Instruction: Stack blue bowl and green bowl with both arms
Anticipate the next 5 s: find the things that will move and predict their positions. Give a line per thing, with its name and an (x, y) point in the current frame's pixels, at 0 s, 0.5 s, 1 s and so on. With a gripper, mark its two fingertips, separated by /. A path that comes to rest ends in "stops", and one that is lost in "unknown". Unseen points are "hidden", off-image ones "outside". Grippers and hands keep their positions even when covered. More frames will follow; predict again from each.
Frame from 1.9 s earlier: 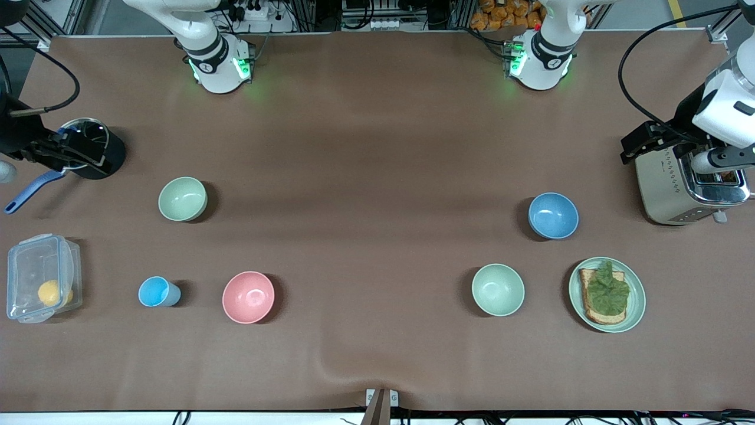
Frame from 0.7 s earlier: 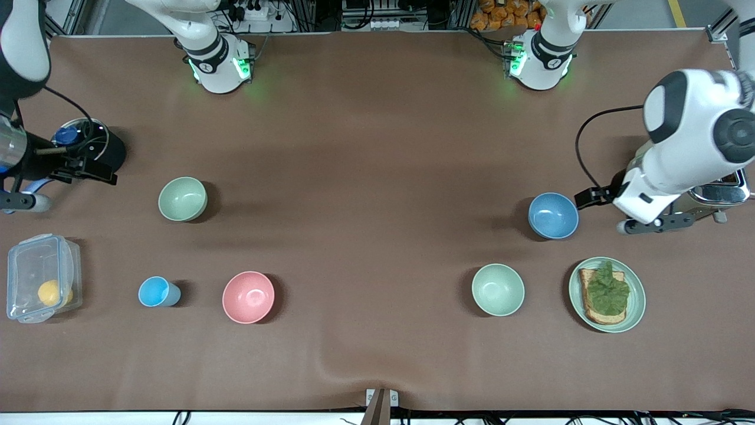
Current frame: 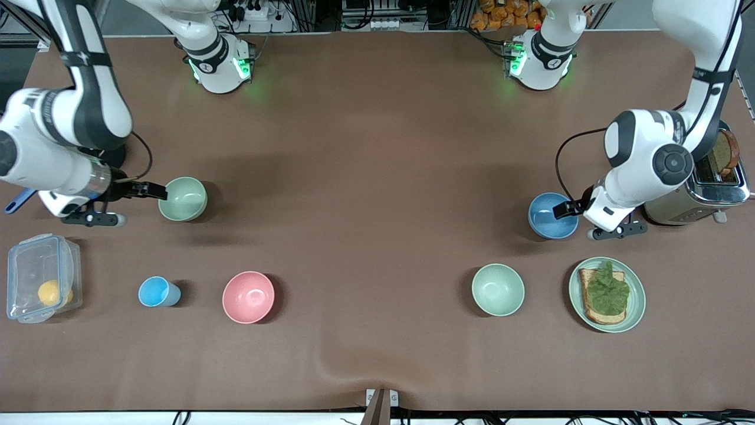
green bowl: (183, 199) (183, 199) (183, 199) (182, 202) (197, 200) (233, 195) (291, 190) (350, 190) (379, 188) (384, 188) (388, 189)
blue bowl: (553, 216) (553, 216) (553, 216) (553, 216) (554, 219) (555, 228) (558, 240) (560, 243) (546, 243) (526, 243) (506, 243)
robot's left gripper: (558, 217)/(589, 211) (553, 225)/(582, 219) (560, 226)/(589, 221) (565, 225)/(591, 222) (570, 225)/(578, 224) (575, 227)/(576, 227) (577, 238)/(579, 238) (582, 243)/(583, 243) (571, 244)/(573, 244) (534, 242)/(536, 241) (529, 241)/(530, 241)
robot's right gripper: (132, 195)/(165, 197) (146, 202)/(175, 201) (144, 208)/(168, 206) (160, 207)/(161, 206) (175, 200)/(177, 200) (210, 189)/(211, 189) (273, 180)/(274, 181) (331, 179)/(333, 179) (364, 177)/(365, 178) (370, 177)/(371, 178) (365, 177)/(375, 185)

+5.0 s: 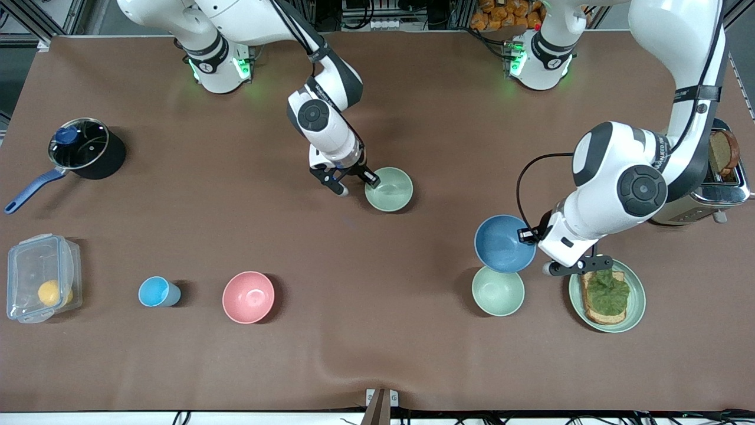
blue bowl: (505, 243) (497, 239) (477, 226) (446, 206) (421, 193) (398, 184) (389, 181) (387, 183) stops
robot's left gripper: (529, 241)/(530, 241) (522, 239)/(524, 239) (501, 222)/(503, 222) (471, 199)/(473, 199) (438, 185)/(439, 184) (415, 175)/(417, 174) (407, 174)/(408, 174) (407, 179)/(408, 178) (408, 181)/(410, 181) (405, 184)/(414, 182) (400, 195)/(430, 188)
robot's right gripper: (364, 177)/(375, 185) (341, 170)/(362, 191) (337, 182)/(350, 209) (348, 186)/(357, 213) (351, 185)/(359, 213) (351, 185)/(359, 212) (350, 185)/(359, 212) (350, 184)/(359, 211) (351, 184)/(359, 211) (351, 184)/(359, 211) (344, 180)/(353, 207)

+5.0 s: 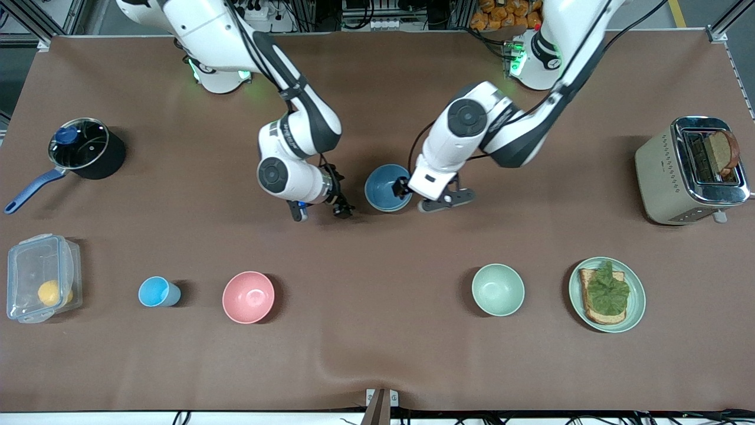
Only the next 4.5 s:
robot's left gripper: (402, 196)/(433, 189) (451, 211)/(487, 197) (539, 217)/(581, 207) (628, 187)/(675, 183) (627, 178)/(675, 175) (640, 170)/(689, 168) (648, 167)/(697, 164) (644, 158)/(693, 156) (637, 152)/(686, 150) (637, 151)/(686, 149)
robot's right gripper: (341, 179)/(351, 207) (286, 170)/(301, 199) (221, 167)/(242, 194) (128, 180)/(153, 201) (84, 182)/(116, 196) (58, 168)/(98, 177) (49, 155)/(90, 163) (60, 160)/(102, 167) stops

